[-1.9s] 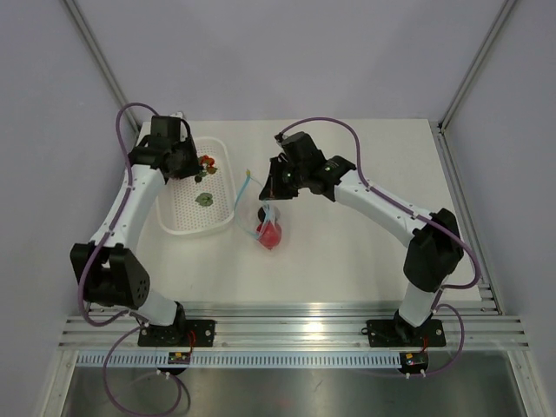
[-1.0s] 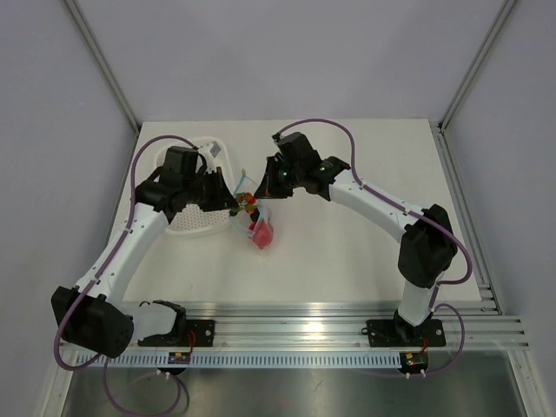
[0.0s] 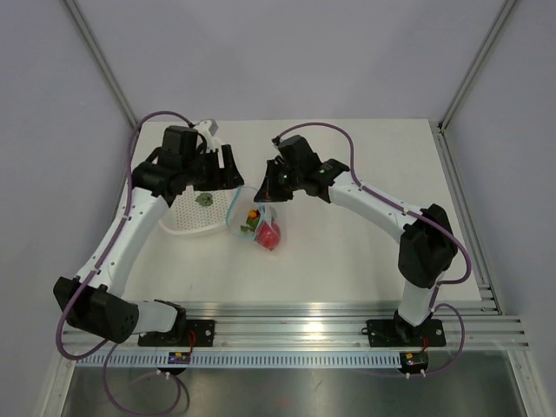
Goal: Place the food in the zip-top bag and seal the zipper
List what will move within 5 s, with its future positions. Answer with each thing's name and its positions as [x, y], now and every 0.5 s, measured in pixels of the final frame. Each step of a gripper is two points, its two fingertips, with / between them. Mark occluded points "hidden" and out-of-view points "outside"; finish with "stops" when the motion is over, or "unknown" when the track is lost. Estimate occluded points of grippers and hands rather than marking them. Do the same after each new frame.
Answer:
red onion: hidden hidden [175, 170] [176, 169] [178, 169] [179, 167] [189, 165] [218, 189] [241, 208] [251, 215] [253, 220]
dark plum: [266, 215] [269, 216] [267, 218] [271, 221] [269, 221] [271, 221] [273, 220] [276, 218] [274, 217] [272, 216] [278, 219]
robot's left gripper: [219, 182]/[241, 180] [172, 184]/[199, 175] [160, 180]/[182, 167] [164, 176]/[182, 163] [168, 174]/[183, 164] [168, 173]/[182, 164] [179, 169]/[197, 162] [205, 193]/[223, 191] [231, 211]/[246, 210] [238, 215]/[260, 213] [232, 197]/[246, 199]

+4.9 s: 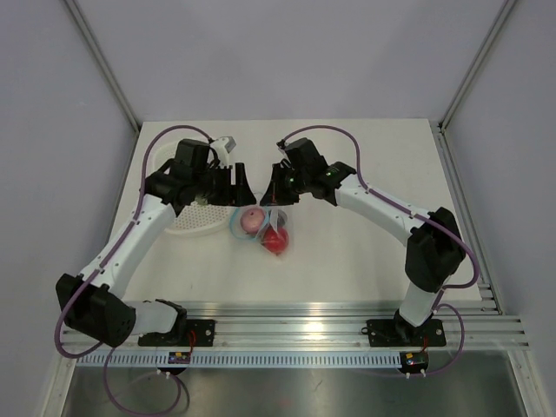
clear zip-top bag with blue zipper: [262, 226] [261, 225] [261, 221] [266, 218] [268, 220] [268, 222] [268, 222] [272, 220] [275, 222] [286, 232] [289, 236]
sprig of small red-orange fruits with leaves: hidden hidden hidden [258, 231] [255, 233] [256, 234] [256, 234] [265, 225] [273, 228] [288, 240] [287, 249]
red onion: [253, 220] [253, 221] [256, 219] [269, 216] [271, 218] [273, 220] [272, 221] [275, 213] [275, 212] [277, 224] [276, 234]
red pomegranate: [275, 240] [273, 241] [269, 241] [265, 240] [264, 243] [262, 244] [262, 244] [279, 241] [277, 245] [309, 232] [307, 240]
dark plum: [278, 219] [276, 219] [271, 221] [261, 221] [256, 224] [256, 225] [257, 225] hidden hidden hidden [286, 232]
robot's left gripper: [236, 200]/[255, 200] [223, 218]/[243, 218] [241, 215]/[241, 215] [259, 208]/[259, 208] [258, 208]/[258, 208] [259, 209]/[260, 209] [260, 210]/[260, 210] [254, 209]/[254, 209] [263, 209]/[268, 208] [246, 202]/[263, 201] [236, 208]/[250, 211]
robot's right gripper: [262, 203]/[262, 203] [264, 204]/[264, 204] [267, 207]/[267, 207] [278, 204]/[278, 204] [284, 212]/[305, 211] [288, 226]/[302, 229] [279, 234]/[287, 236] [280, 223]/[280, 223] [291, 234]/[291, 234] [293, 226]/[293, 226] [294, 232]/[294, 232]

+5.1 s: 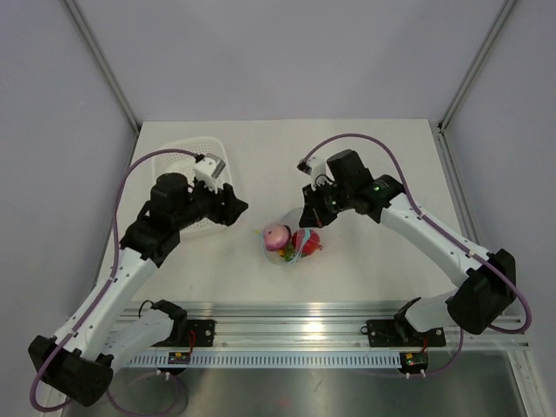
red onion: [276, 236] [284, 228] [275, 237] [275, 244] [275, 243] [276, 243] [283, 238] [289, 236] stops
dark plum: [286, 232] hidden [287, 231] [287, 234] [287, 234] [289, 233] hidden [276, 242] stops
robot's left gripper: [232, 196]/[247, 204] [240, 218]/[249, 237] [245, 224]/[251, 241] [246, 204]/[252, 209] [265, 233]/[271, 246] [266, 240]/[271, 248] [279, 228]/[279, 228] [283, 230]/[283, 230] [285, 228]/[285, 228] [279, 222]/[289, 224] [248, 205]/[265, 214]
robot's right gripper: [300, 224]/[300, 224] [300, 225]/[300, 225] [297, 231]/[297, 231] [294, 237]/[294, 237] [294, 237]/[294, 237] [296, 235]/[296, 235] [303, 226]/[311, 220] [309, 220]/[319, 214] [285, 245]/[294, 238] [288, 239]/[288, 239] [284, 235]/[284, 235]

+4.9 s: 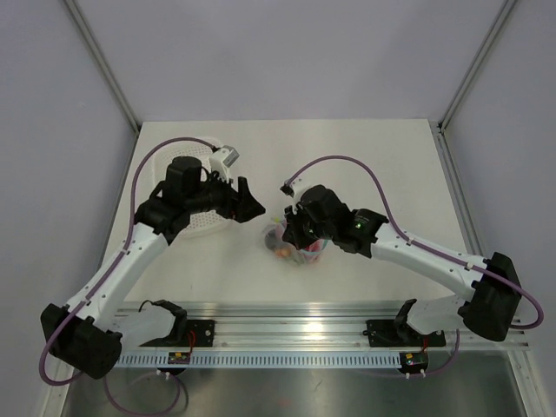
clear zip-top bag with blue zipper: [295, 241] [292, 243] [290, 247] [290, 247] [289, 247] [285, 246] [282, 245] stops
red pomegranate: [311, 247] [301, 255] [297, 260] [297, 260] [297, 259] [294, 255] [291, 251] stops
dark plum: [274, 241] [268, 242] [265, 246] [266, 246] [265, 247] [263, 252] [261, 251] [260, 251] [260, 249] [259, 246] [259, 244]
robot's left gripper: [248, 201]/[265, 209] [257, 220]/[268, 233] [269, 224]/[275, 234] [271, 220]/[278, 232] [275, 224]/[276, 225] stops
robot's right gripper: [285, 237]/[285, 237] [284, 234]/[284, 234] [279, 237]/[279, 237] [277, 237]/[277, 237] [277, 237]/[277, 237] [284, 223]/[291, 216] [279, 229]/[286, 218] [275, 227]/[282, 215] [279, 222]/[285, 205] [277, 230]/[280, 212] [274, 225]/[275, 217]

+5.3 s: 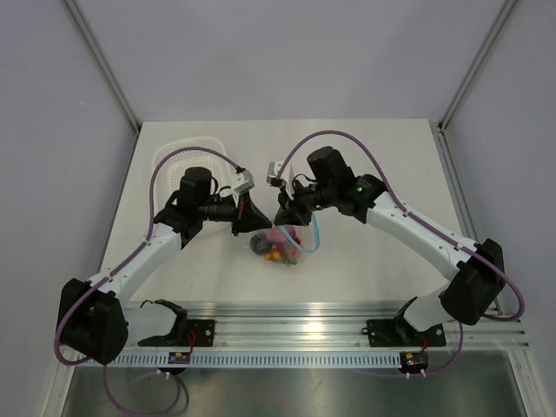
clear zip-top bag with blue zipper: [281, 241] [285, 240] [282, 241] [277, 239] [270, 228] [266, 223] [289, 234] [299, 233] stops
sprig of small red-orange fruits with leaves: [279, 255] [281, 255] [280, 256] [276, 254] [264, 242] [258, 237] [282, 246] [293, 247] stops
red onion: [279, 235] [283, 235] [281, 236] [277, 236] [267, 226] [262, 222] [286, 229] [294, 228] stops
red pomegranate: [290, 247] [293, 246] [291, 247] [288, 245] [281, 238] [277, 236] [299, 252] [307, 253] stops
dark plum: [260, 243] [264, 242] [261, 243] [256, 241] [249, 227] [246, 221] [273, 230] [286, 228] stops
robot's left gripper: [272, 224]/[272, 224] [273, 219]/[274, 224] [279, 226]/[279, 226] [272, 220]/[272, 220] [253, 202]/[253, 202] [241, 195]/[241, 195] [234, 189]/[234, 189] [256, 190]/[262, 201] [264, 182]/[275, 182] [279, 196]/[292, 190] [288, 198]/[288, 198]
robot's right gripper: [275, 221]/[275, 220] [276, 220]/[276, 220] [276, 219]/[276, 219] [281, 221]/[281, 221] [294, 228]/[294, 228] [300, 231]/[300, 231] [310, 239]/[310, 239] [310, 234]/[310, 234] stops

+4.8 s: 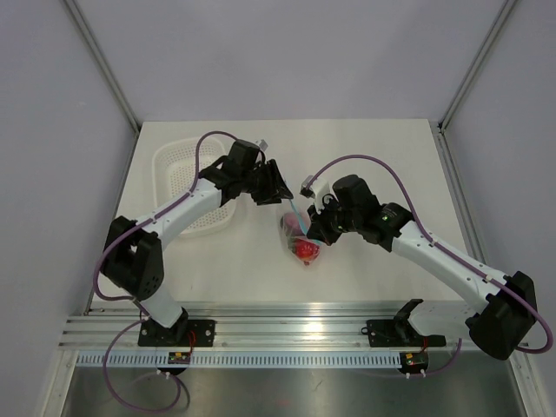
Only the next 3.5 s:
clear zip-top bag with blue zipper: [301, 230] [299, 230] [298, 228] [299, 219] [313, 210] [325, 205] stops
sprig of small red-orange fruits with leaves: [293, 243] [292, 243] [291, 240] [292, 231] [303, 218] [312, 209] stops
red onion: [294, 223] [292, 222] [291, 219] [291, 211] [312, 203] [331, 199] stops
red pomegranate: [306, 249] [305, 249] [305, 245] [307, 235] [314, 226] [318, 221] stops
dark plum: [288, 224] [287, 223] [286, 221] [284, 212] hidden hidden hidden hidden
robot's left gripper: [282, 200]/[292, 196] [286, 196]/[287, 196] [281, 191]/[281, 191] [278, 189]/[278, 189] [292, 146]/[298, 144] [240, 148]/[264, 141] [208, 179]/[236, 179] [197, 209]/[225, 209]
robot's right gripper: [309, 234]/[309, 234] [310, 233]/[310, 233] [313, 233]/[313, 233] [316, 231]/[316, 231] [332, 189]/[332, 189] [321, 205]/[344, 193] [340, 186]/[372, 187] [361, 201]/[394, 209]

